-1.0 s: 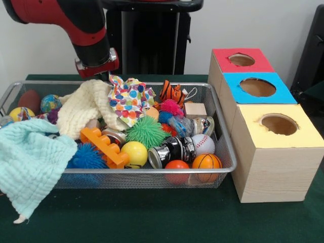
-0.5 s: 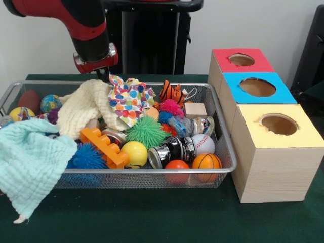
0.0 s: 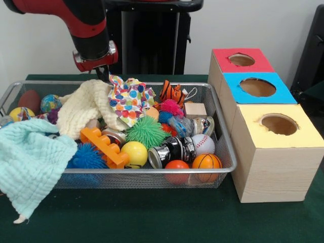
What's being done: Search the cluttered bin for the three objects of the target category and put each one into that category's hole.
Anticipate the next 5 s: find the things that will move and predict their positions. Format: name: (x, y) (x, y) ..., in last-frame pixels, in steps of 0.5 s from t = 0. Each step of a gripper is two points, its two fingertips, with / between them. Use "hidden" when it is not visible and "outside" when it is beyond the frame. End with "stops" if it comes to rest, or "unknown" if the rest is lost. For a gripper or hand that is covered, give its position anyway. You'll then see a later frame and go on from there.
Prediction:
gripper: (104, 82)/(104, 82) (99, 78)/(99, 78) (91, 71)/(91, 71) (86, 65)/(86, 65) (88, 74)/(88, 74) (100, 91)/(100, 91) (99, 96)/(99, 96) (99, 96)/(99, 96) (97, 91)/(97, 91) (89, 82)/(89, 82) (97, 91)/(97, 91)

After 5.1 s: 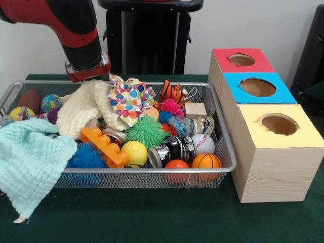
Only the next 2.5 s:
gripper: (98, 94)/(98, 94) (96, 104)/(96, 104) (103, 95)/(103, 95) (130, 61)/(130, 61) (115, 15)/(115, 15) outside

